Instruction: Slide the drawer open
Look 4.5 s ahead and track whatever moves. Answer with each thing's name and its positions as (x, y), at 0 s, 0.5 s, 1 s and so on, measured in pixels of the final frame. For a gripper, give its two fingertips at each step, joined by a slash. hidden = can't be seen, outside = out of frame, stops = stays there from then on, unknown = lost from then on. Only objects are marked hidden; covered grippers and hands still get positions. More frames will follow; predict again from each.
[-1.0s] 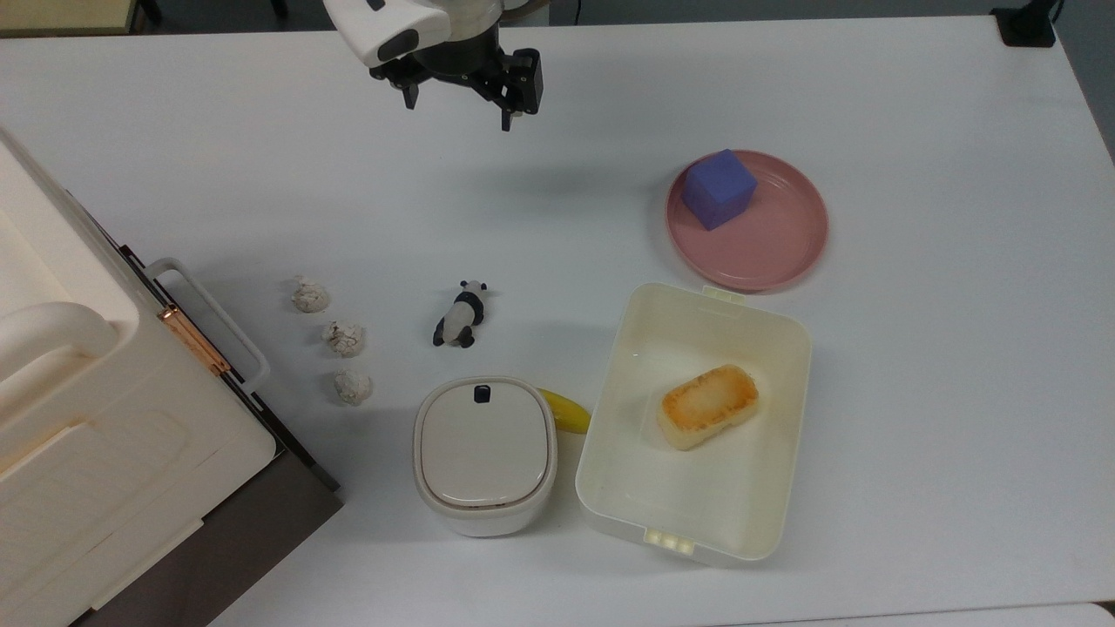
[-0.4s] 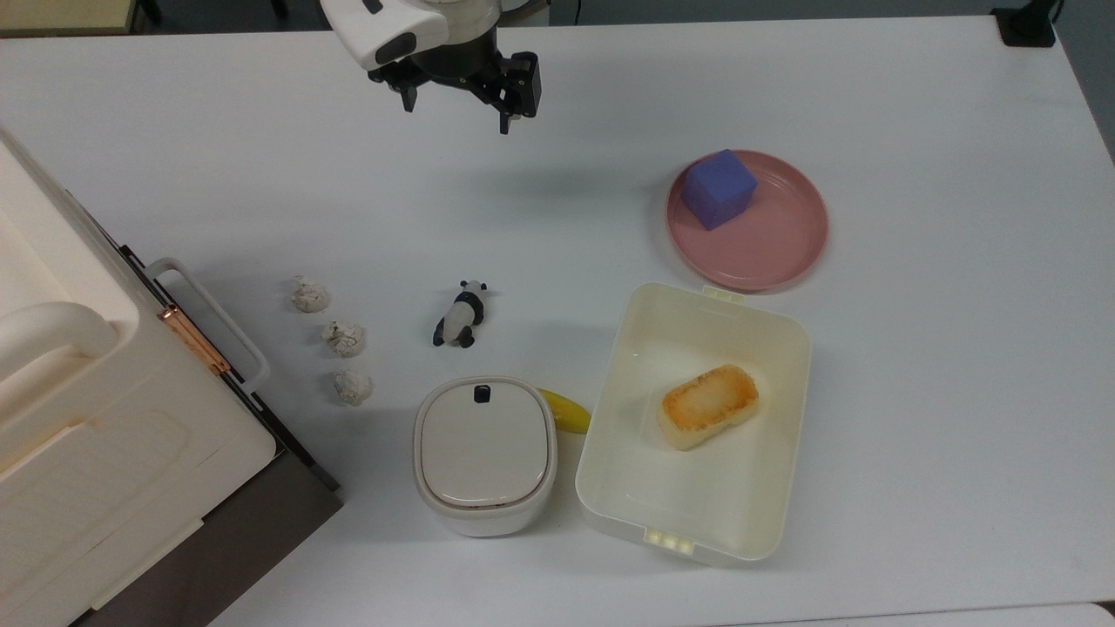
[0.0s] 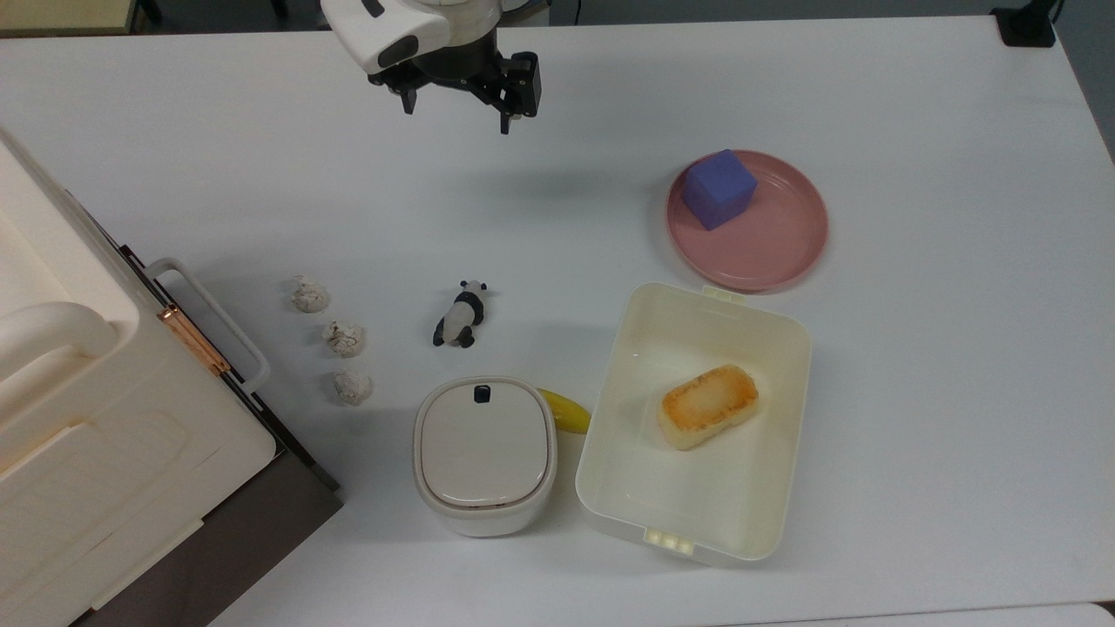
brown drawer with white handle: (139, 376) (139, 376) (139, 376) (139, 376) (139, 376) (139, 376) (162, 361) (209, 331) stops
gripper: (415, 109)/(502, 127) (403, 139)/(490, 151) (366, 183)/(435, 192) (210, 214)/(286, 201) (197, 292)/(260, 281) (198, 308)/(242, 300) (216, 307)/(245, 301) (290, 262)/(316, 251) (395, 190)/(427, 173) (385, 144)/(477, 151)

